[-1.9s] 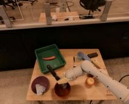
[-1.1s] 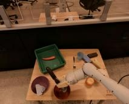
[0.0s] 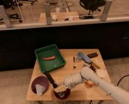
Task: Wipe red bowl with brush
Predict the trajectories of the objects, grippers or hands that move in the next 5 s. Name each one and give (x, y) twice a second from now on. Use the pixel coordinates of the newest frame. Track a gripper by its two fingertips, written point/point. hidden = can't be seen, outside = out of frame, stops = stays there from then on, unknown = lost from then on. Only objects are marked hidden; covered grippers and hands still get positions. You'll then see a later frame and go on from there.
black-handled dish brush: (54, 84) (54, 83) (55, 81) (55, 80) (56, 81) (57, 81) (56, 80) (54, 82) (53, 86) (56, 81) (55, 77)
dark red bowl: (62, 92) (62, 92) (62, 92) (62, 92) (62, 92) (62, 92) (62, 92) (62, 91) (62, 91) (62, 91) (62, 89)
robot's right gripper: (55, 88)/(55, 87) (56, 87)/(56, 86) (59, 84)/(59, 83) (56, 83)/(56, 82) (54, 87)/(54, 86) (57, 87)/(57, 86) (57, 83)/(57, 82) (53, 83)/(53, 83) (54, 90)/(54, 89) (57, 85)/(57, 85) (56, 81)/(56, 80)

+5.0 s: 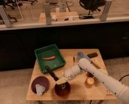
black-handled dish brush: (55, 77) (53, 81) (57, 81) (56, 79) (55, 78) (54, 81) (55, 83) (56, 83) (55, 82) (53, 82) (52, 85)
dark red bowl: (62, 89) (62, 89) (63, 89) (63, 90) (63, 90) (63, 92) (62, 93) stops
robot's right gripper: (56, 81)/(56, 80) (54, 84)/(54, 84) (57, 86)/(57, 85) (61, 81)/(61, 80) (56, 81)/(56, 80) (54, 86)/(54, 85) (56, 87)/(56, 86) (60, 87)/(60, 86) (58, 85)/(58, 84) (55, 86)/(55, 85) (53, 89)/(52, 88)

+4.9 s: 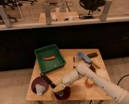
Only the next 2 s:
black-handled dish brush: (52, 85) (51, 88) (54, 85) (57, 81) (53, 82)
robot's right gripper: (53, 88)/(53, 88) (52, 92)/(52, 91) (56, 90)/(56, 89) (58, 85)/(58, 84) (54, 85)/(54, 85)

